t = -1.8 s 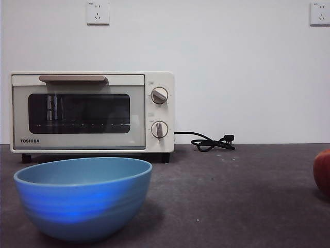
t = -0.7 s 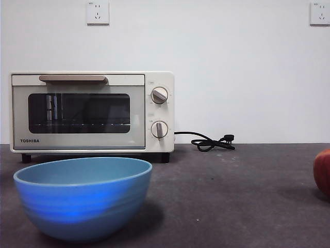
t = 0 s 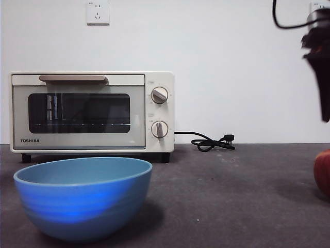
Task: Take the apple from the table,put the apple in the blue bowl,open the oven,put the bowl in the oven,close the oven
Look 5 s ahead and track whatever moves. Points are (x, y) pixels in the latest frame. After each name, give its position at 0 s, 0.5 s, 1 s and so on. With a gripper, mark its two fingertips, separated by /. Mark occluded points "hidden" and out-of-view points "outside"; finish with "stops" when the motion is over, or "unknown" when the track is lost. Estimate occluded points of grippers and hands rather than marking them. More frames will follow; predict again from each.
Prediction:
red apple: (327, 174) (327, 174) (324, 172) (220, 111) (129, 88) (92, 166) (93, 171) (85, 182) (83, 183) (81, 183) (80, 183)
left gripper: outside outside outside outside outside outside outside outside outside (12, 65)/(15, 62) (44, 60)/(47, 57)
right gripper: (326, 122)/(329, 122) (309, 174)/(329, 174) (310, 189)/(326, 188) (191, 118)/(235, 135) (86, 92)/(155, 117) (46, 186)/(125, 190) (50, 193)/(124, 194) (39, 192)/(117, 194) (23, 125)/(103, 139) (134, 95)/(155, 93) outside

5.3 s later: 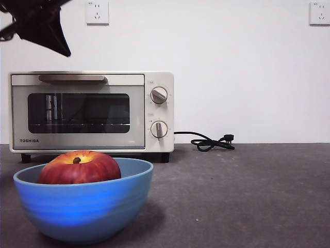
red apple: (80, 183) (80, 183) (80, 183) (80, 183) (80, 183) (80, 183) (80, 183) (80, 183) (80, 183) (81, 132) (89, 100)
blue bowl: (84, 199) (84, 199) (85, 199) (85, 199) (85, 199) (85, 199) (85, 199) (85, 199) (85, 200) (82, 147) (87, 111)
cream oven door with glass window: (78, 112) (78, 112) (77, 112) (72, 119) (67, 137) (65, 150) (64, 157) stops
left gripper: (68, 56)/(71, 54) (74, 76)/(77, 74) (70, 79)/(73, 77) (65, 99)/(69, 97) (45, 139)/(50, 136) (30, 129)/(36, 126) (23, 119)/(28, 116) outside outside outside outside
right gripper: outside outside outside outside outside outside outside (143, 150)/(168, 157) (140, 183)/(157, 186) (137, 138)/(143, 139) (131, 108)/(134, 109)

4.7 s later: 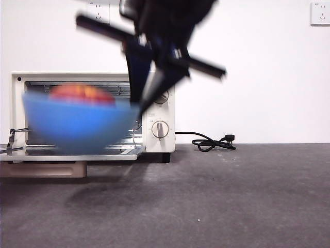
red apple: (82, 109) (92, 96) (102, 90) (105, 98) (104, 106) stops
blue bowl: (80, 123) (90, 106) (100, 96) (103, 104) (103, 111) (104, 111) stops
right gripper: (134, 117)/(138, 119) (129, 104)/(133, 105) (128, 98)/(131, 98) (130, 106)/(133, 106) (129, 114)/(131, 115) (128, 112)/(134, 114) (125, 110)/(137, 114) (125, 91)/(138, 95) (137, 55)/(152, 59) outside outside

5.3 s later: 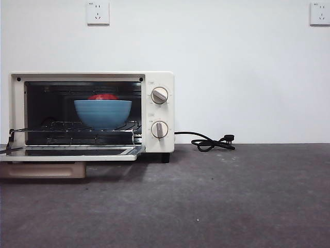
red apple: (103, 107) (103, 107) (103, 107) (104, 107) (107, 99) hidden (109, 104) stops
blue bowl: (103, 114) (103, 114) (103, 114) (104, 113) (107, 106) (109, 107) (109, 111) stops
cream oven door with glass window: (64, 157) (64, 157) (64, 157) (64, 156) (70, 126) (75, 112) (78, 112) stops
left gripper: outside outside outside outside outside (12, 75)/(13, 72) (38, 40)/(39, 38) outside outside outside outside

